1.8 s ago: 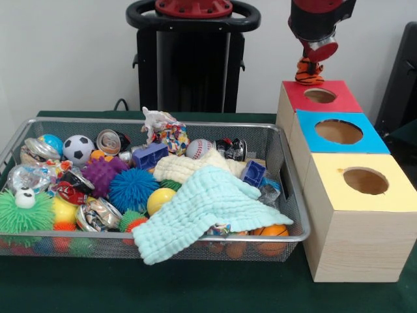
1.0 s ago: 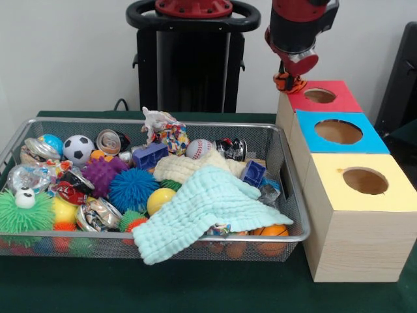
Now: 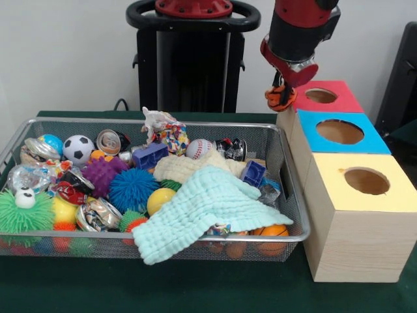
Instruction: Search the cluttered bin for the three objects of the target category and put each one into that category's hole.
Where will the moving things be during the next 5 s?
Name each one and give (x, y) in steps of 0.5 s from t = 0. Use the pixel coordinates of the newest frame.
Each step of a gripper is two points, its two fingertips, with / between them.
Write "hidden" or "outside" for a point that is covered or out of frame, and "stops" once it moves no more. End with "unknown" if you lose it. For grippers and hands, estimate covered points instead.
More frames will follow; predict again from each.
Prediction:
orange striped plush tiger: (280, 98) (307, 83) (321, 3) (295, 39) (266, 87) (263, 105) (280, 74) (287, 69) (293, 83) (301, 99) (310, 96)
gripper: (275, 97)/(273, 94) (302, 77)/(300, 75) outside (298, 3)/(295, 1) (261, 82)/(258, 80) (256, 104)/(253, 101) (277, 69)/(275, 67) (283, 57)/(280, 54) (290, 82)/(288, 80) (299, 96)/(297, 93) (306, 93)/(304, 90)

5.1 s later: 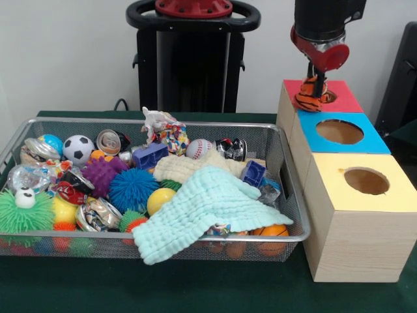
orange striped plush tiger: (311, 95) (347, 82) (345, 71) (335, 68) (326, 78) (323, 82) (319, 86) (315, 93) (316, 99) stops
gripper: (309, 91)/(307, 88) (340, 77)/(338, 75) (341, 66)/(339, 64) (330, 63)/(329, 60) (321, 72)/(320, 69) (315, 79)/(314, 77) (314, 81)/(312, 79) (308, 92)/(306, 90) (310, 104)/(306, 98) (312, 107)/(305, 100) (312, 107)/(305, 100)

